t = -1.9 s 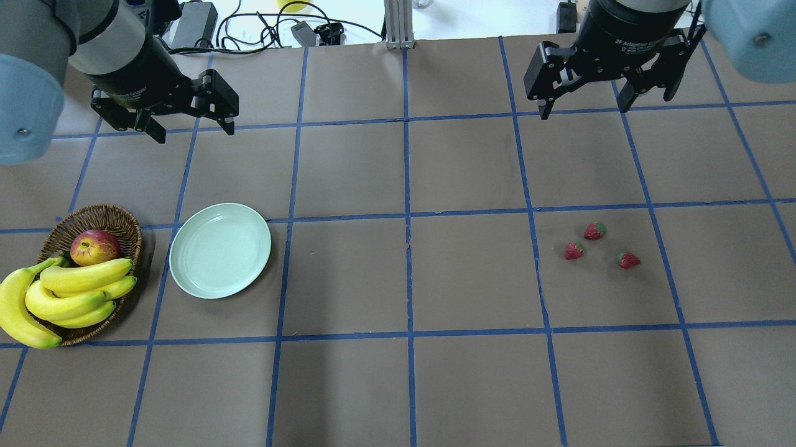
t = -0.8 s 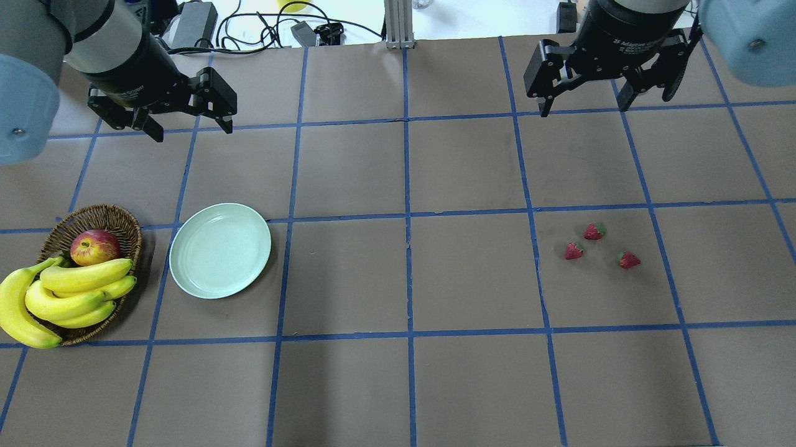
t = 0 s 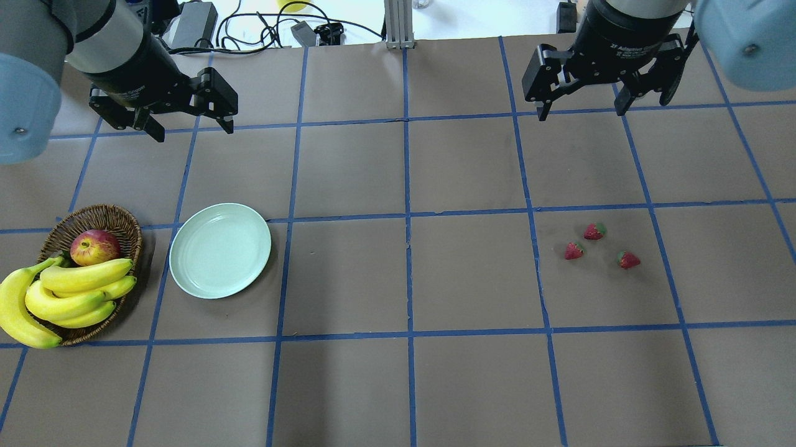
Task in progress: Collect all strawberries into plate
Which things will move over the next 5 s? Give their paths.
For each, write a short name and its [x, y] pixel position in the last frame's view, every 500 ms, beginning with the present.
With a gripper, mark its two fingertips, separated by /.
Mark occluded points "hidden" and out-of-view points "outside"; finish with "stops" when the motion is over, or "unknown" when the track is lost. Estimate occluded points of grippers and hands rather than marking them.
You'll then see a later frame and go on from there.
red strawberry: [573, 251] [573, 251] [573, 251] [573, 251] [573, 251] [573, 251] [573, 250] [568, 246] [507, 248] [446, 249] [385, 251]
robot's left gripper: [167, 137]/[229, 128] [172, 139]/[234, 130] [173, 139]/[235, 131] [171, 136]/[234, 127] [162, 135]/[227, 126] [158, 134]/[224, 125] [144, 127]/[213, 118] [142, 131]/[211, 123] [147, 139]/[215, 131] stops
robot's right gripper: [543, 115]/[615, 111] [543, 115]/[615, 111] [547, 145]/[614, 143] [558, 194]/[614, 197] [547, 226]/[596, 230] [546, 246]/[593, 251] [555, 250]/[588, 255] [563, 245]/[578, 247] [507, 230]/[523, 233] [415, 241]/[430, 245] [379, 252]/[394, 255]

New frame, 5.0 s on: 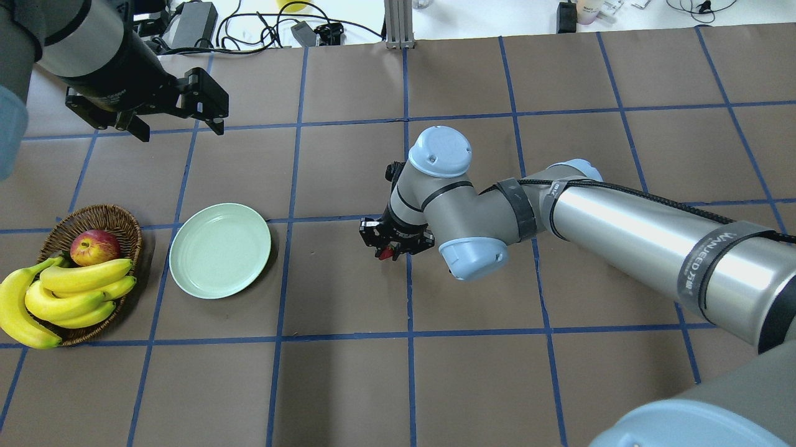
red strawberry: [386, 251] [371, 250] [369, 250] [369, 250] [369, 250] [369, 250] [369, 250] [369, 250] [367, 250] [335, 226] [256, 208]
red strawberry: hidden [595, 231] [595, 231] [594, 231] [594, 231] [593, 231] [581, 221] [524, 216] [488, 222] [461, 233] [407, 238]
robot's left gripper: [152, 136]/[219, 129] [152, 137]/[219, 130] [166, 148]/[230, 142] [241, 153]/[297, 148] [303, 181]/[350, 174] [339, 214]/[383, 207] [343, 239]/[383, 233] [350, 247]/[381, 243] [357, 251]/[375, 248] [321, 221]/[337, 221] [237, 211]/[252, 211]
robot's right gripper: [379, 252]/[394, 255] [380, 233]/[421, 239] [460, 189]/[504, 194] [549, 200]/[594, 198] [570, 228]/[612, 226] [579, 234]/[599, 233] [570, 223]/[587, 222] [512, 216]/[530, 217] [478, 223]/[496, 227] [446, 236]/[463, 240] [391, 239]/[408, 244]

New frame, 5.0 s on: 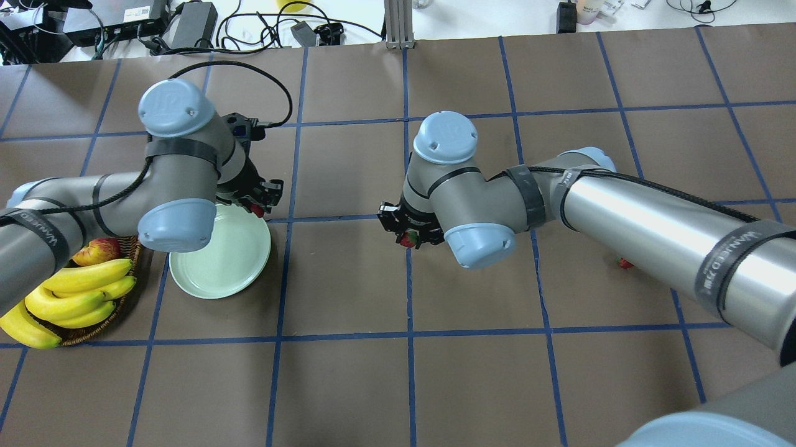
red strawberry: [256, 207] [221, 238] [233, 243] [234, 248] stops
red strawberry: [407, 238] [394, 242] [393, 242] [393, 242] [393, 242] [393, 242] [392, 242] [384, 243] [383, 243] [343, 227] [240, 218]
red strawberry: [628, 260] hidden [628, 260] [628, 260] [628, 260] [628, 260] [623, 257] [590, 243] [525, 241] [469, 250] [400, 248]
robot's left gripper: [238, 211]/[253, 211] [216, 240]/[231, 240] [204, 229]/[237, 228] [259, 219]/[302, 208] [335, 238]/[377, 221] [362, 247]/[400, 231] [368, 251]/[403, 237] [377, 247]/[398, 239] [376, 245]/[394, 239] [323, 226]/[341, 222] [226, 223]/[244, 221]
robot's right gripper: [392, 239]/[408, 244] [373, 235]/[404, 245] [415, 210]/[461, 215] [523, 218]/[570, 219] [597, 239]/[645, 236] [606, 257]/[649, 254] [613, 263]/[631, 261] [577, 245]/[596, 244] [499, 242]/[517, 246] [445, 253]/[462, 259] [385, 244]/[402, 251]

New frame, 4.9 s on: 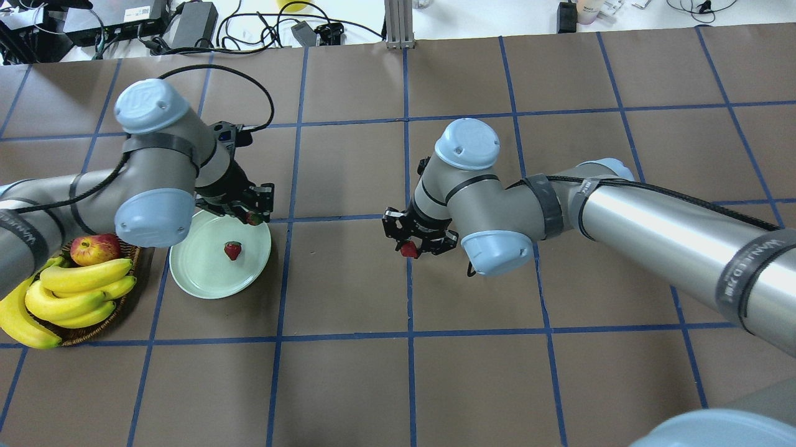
red strawberry: [252, 216] [209, 223] [211, 222] [216, 221] hidden hidden hidden hidden hidden hidden [216, 223]
red strawberry: [409, 248] [377, 248] [372, 254] [371, 258] [371, 258] [371, 258] [372, 258] [351, 236] [319, 231] [284, 232] [249, 232]
robot's left gripper: [250, 220]/[269, 218] [202, 227]/[220, 225] [196, 229]/[223, 226] [228, 218]/[272, 210] [325, 237]/[367, 220] [349, 255]/[387, 239] [358, 262]/[386, 250] [355, 246]/[370, 242] [266, 211]/[281, 210] [231, 226]/[246, 226] [227, 228]/[247, 228]
robot's right gripper: [401, 247]/[418, 254] [365, 238]/[388, 248] [379, 209]/[423, 219] [467, 151]/[520, 156] [521, 114]/[587, 116] [525, 113]/[592, 115] [527, 119]/[595, 120] [530, 129]/[598, 122] stops

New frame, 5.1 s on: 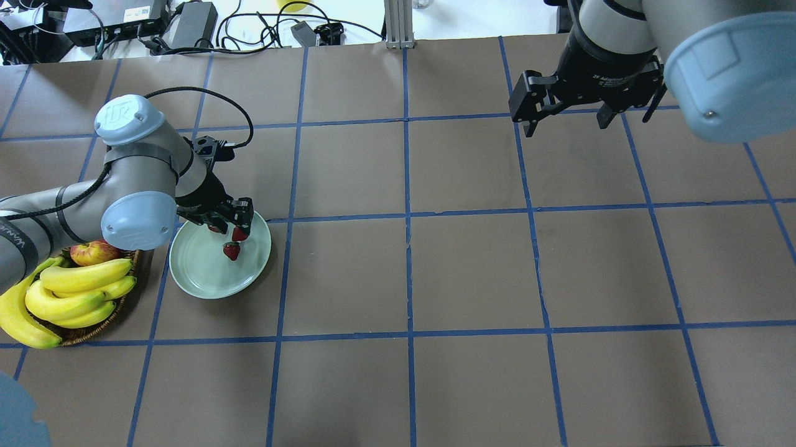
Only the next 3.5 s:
robot's left gripper: [219, 222]/[247, 221] [176, 175]/[217, 173] [158, 127]/[212, 128] [169, 105]/[227, 102] [161, 109]/[231, 100] [156, 111]/[228, 102] stops

